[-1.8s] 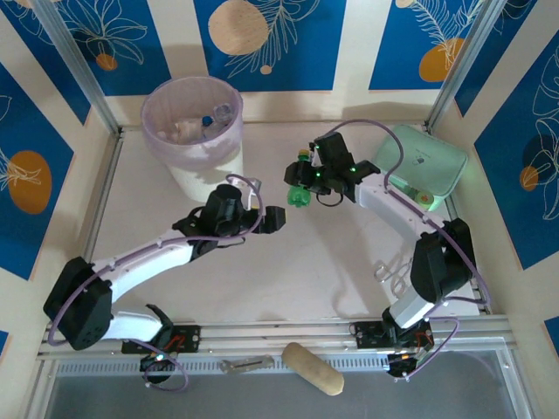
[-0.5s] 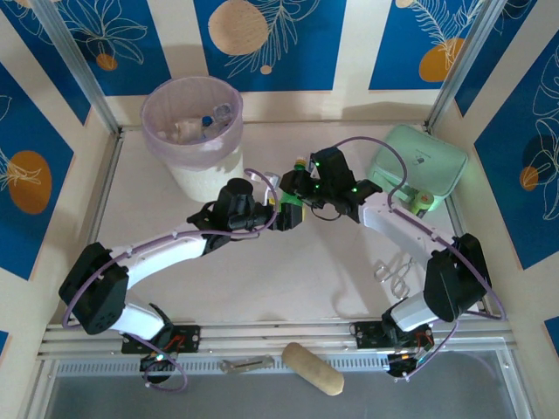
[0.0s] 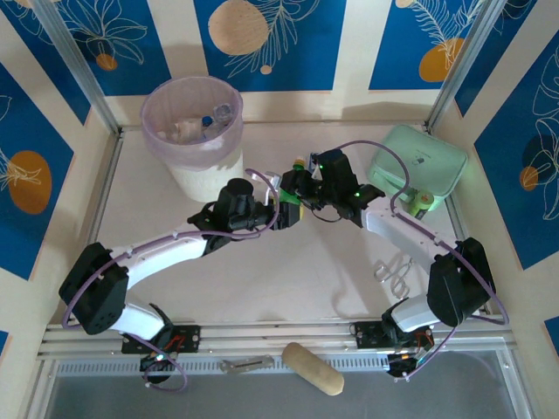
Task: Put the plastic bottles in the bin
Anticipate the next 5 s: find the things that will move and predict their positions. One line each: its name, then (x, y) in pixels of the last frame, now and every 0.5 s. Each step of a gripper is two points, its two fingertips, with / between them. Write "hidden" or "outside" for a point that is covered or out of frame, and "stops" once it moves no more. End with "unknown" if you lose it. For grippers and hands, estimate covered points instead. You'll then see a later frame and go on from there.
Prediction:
green plastic bottle: (292, 188) (286, 187) (273, 188) (226, 123) (191, 94) (184, 108) (190, 105) stops
robot's left gripper: (289, 200)/(304, 205) (285, 199)/(300, 202) (269, 197)/(285, 200) (229, 116)/(249, 122) (179, 107)/(200, 109) (175, 119)/(195, 119) (171, 118)/(200, 117) (194, 140)/(218, 137) (231, 198)/(252, 196) (234, 208)/(255, 205) (235, 209)/(256, 205)
robot's right gripper: (284, 181)/(296, 191) (284, 179)/(299, 192) (315, 173)/(327, 188) (321, 175)/(333, 191) (323, 176)/(336, 191) (325, 179)/(339, 194) (327, 179)/(342, 193) (320, 159)/(340, 167) (311, 145)/(332, 149) (308, 146)/(330, 147) (308, 168)/(331, 167)

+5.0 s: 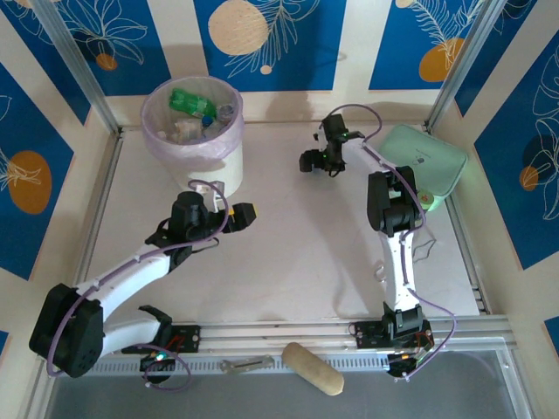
clear bottle with blue label: (322, 162) (322, 162) (322, 162) (320, 161) (318, 159) (309, 159) (291, 178) (271, 201) (269, 201) (266, 203) (224, 136)
robot's left gripper: (235, 209)/(256, 205) (237, 208)/(258, 205) (237, 208)/(257, 204) (237, 207)/(258, 203) (238, 205)/(259, 201) (244, 206)/(265, 201) (252, 182)/(270, 174) (256, 178)/(270, 172) (263, 173)/(268, 171) (256, 171)/(262, 169) (211, 94)/(218, 91)
robot's right gripper: (308, 167)/(331, 166) (310, 168)/(332, 167) (311, 165)/(329, 164) (311, 163)/(329, 162) (312, 168)/(328, 167) (303, 162)/(317, 164) (278, 196)/(290, 191) (264, 209)/(277, 201) (263, 210)/(276, 201) (260, 210)/(280, 196) (299, 193)/(321, 185)

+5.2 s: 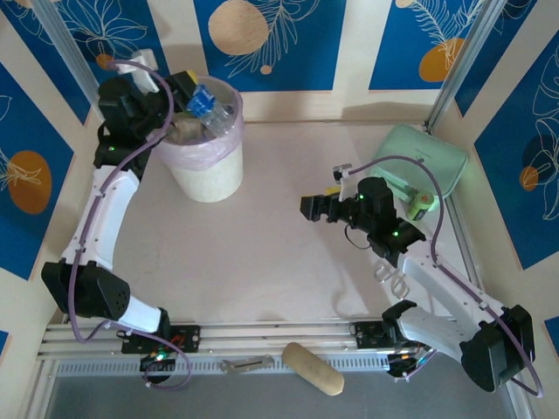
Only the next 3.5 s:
clear bottle with blue label: (208, 109) (201, 108) (195, 107) (189, 107) stops
robot's left gripper: (183, 73)/(190, 70) (155, 78)/(161, 73) (160, 93)/(175, 77) (144, 97)/(167, 81) (132, 161)/(162, 149) (146, 209)/(175, 198) (155, 207)/(186, 202) (164, 201)/(195, 201)
robot's right gripper: (306, 194)/(332, 189) (322, 187)/(349, 189) (326, 188)/(353, 190) (328, 188)/(356, 191) (355, 201)/(385, 205) (357, 195)/(386, 197) stops

